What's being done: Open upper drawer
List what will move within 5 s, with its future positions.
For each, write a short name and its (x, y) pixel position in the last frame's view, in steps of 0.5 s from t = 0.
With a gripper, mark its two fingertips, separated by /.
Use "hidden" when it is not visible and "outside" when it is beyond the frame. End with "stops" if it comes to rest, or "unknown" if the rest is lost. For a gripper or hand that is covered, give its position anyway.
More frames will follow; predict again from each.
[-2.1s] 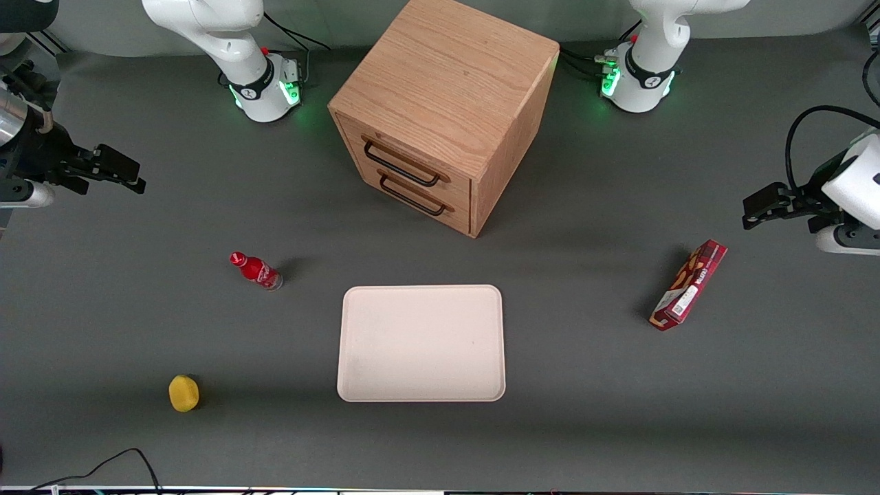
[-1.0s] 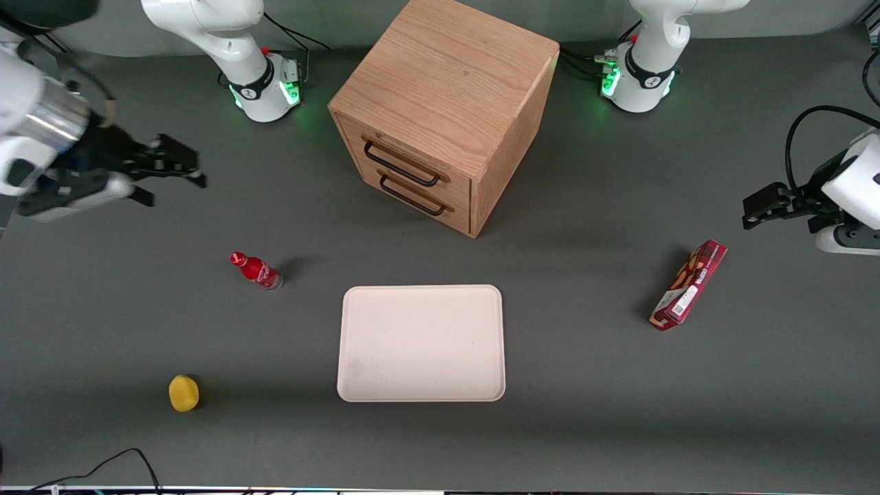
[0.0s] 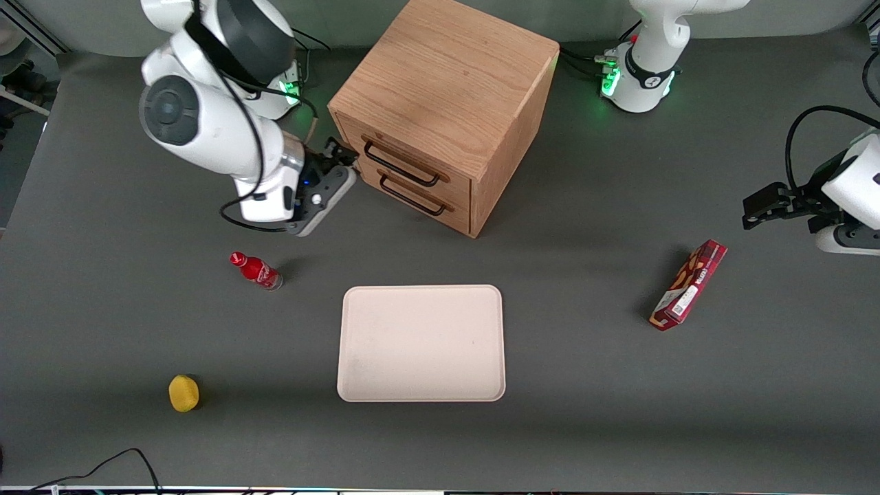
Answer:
gripper: (325, 208)/(357, 173) (358, 202)/(386, 166) (373, 196)/(398, 160) (378, 194)/(403, 158) (378, 195)/(403, 160) (378, 195)/(402, 160) (374, 191)/(399, 156) (374, 189)/(399, 155) (379, 191)/(403, 156) (386, 199)/(410, 165) (383, 205)/(406, 171)

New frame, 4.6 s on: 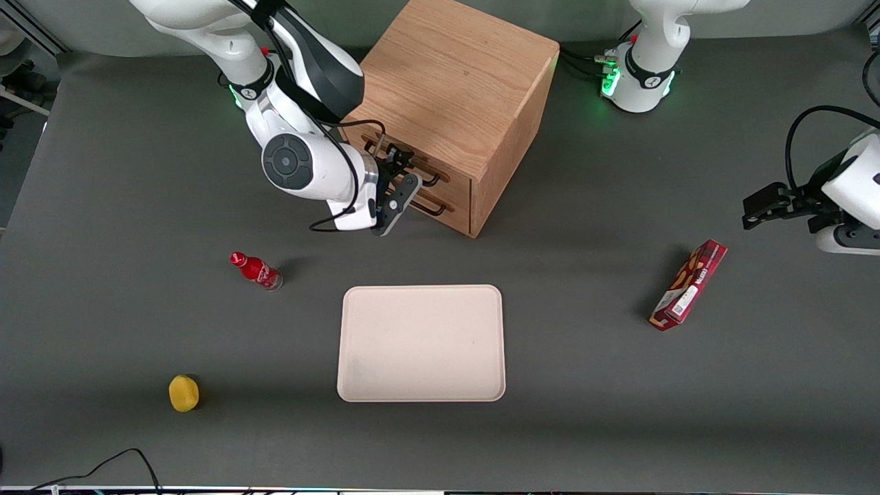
upper wooden drawer: (432, 109) (432, 109) (431, 109) (429, 113) (427, 116) (424, 122) (418, 132) (412, 142) (404, 155) (395, 170) (387, 181)
gripper: (385, 201)/(409, 166) (383, 205)/(406, 171) (385, 206)/(408, 172) (387, 209)/(410, 175) (381, 216)/(405, 183) (374, 224)/(398, 191) (366, 236)/(391, 203) (367, 251)/(392, 217) (358, 265)/(383, 232) (347, 278)/(373, 245) (341, 287)/(367, 254)

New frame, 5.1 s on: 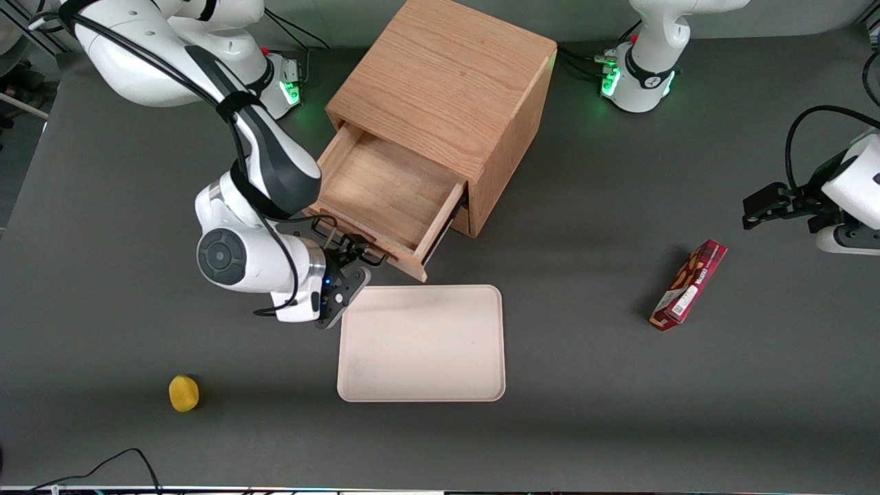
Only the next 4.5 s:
upper wooden drawer: (386, 183) (382, 191) (377, 200) stops
gripper: (339, 289)/(366, 256) (331, 298)/(358, 266) (324, 305)/(352, 274) (312, 307)/(340, 275) (296, 310)/(326, 277) (270, 301)/(303, 265) (196, 235)/(238, 196) (118, 154)/(169, 126) (72, 144)/(127, 132) (78, 154)/(133, 143)

